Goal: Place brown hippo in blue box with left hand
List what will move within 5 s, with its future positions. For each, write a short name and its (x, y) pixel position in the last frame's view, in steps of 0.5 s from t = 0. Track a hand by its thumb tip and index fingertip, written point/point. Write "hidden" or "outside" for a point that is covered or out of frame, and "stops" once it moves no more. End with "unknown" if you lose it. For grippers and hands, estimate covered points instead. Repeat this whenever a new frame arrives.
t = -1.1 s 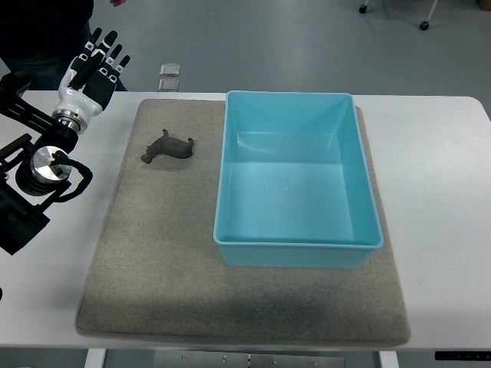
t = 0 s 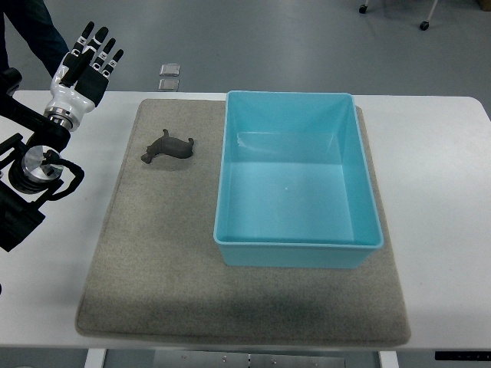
brown toy hippo: (170, 147) (170, 147) (170, 147) (170, 147) (170, 147) (170, 147) (170, 147) (170, 147) (170, 147) (168, 145) (178, 101)
black and white robot hand: (105, 28)/(92, 23) (113, 23)/(101, 14) (134, 39)/(120, 22) (161, 68)/(148, 34) (171, 111)/(169, 60) (162, 145)/(173, 89) (162, 157)/(180, 106) (169, 165)/(188, 120) (172, 159)/(187, 129) (171, 156)/(182, 136) (180, 112)/(191, 92)

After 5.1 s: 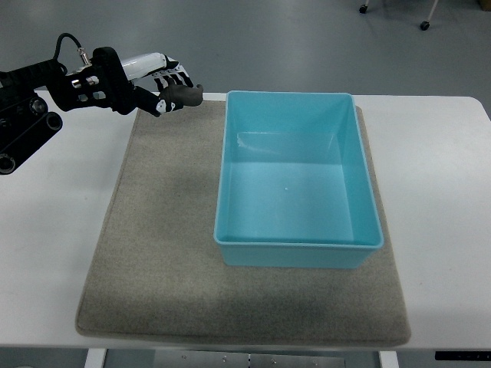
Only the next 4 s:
brown toy hippo: (180, 95) (269, 105) (284, 150) (299, 196) (302, 203) stops
black and white robot hand: (182, 106)/(193, 86) (266, 118)/(286, 97) (279, 162)/(308, 136) (292, 206)/(330, 175) (272, 129)/(286, 105) (245, 29)/(228, 15) (183, 10)/(157, 1) (112, 8)/(84, 1) (98, 16)/(70, 12)

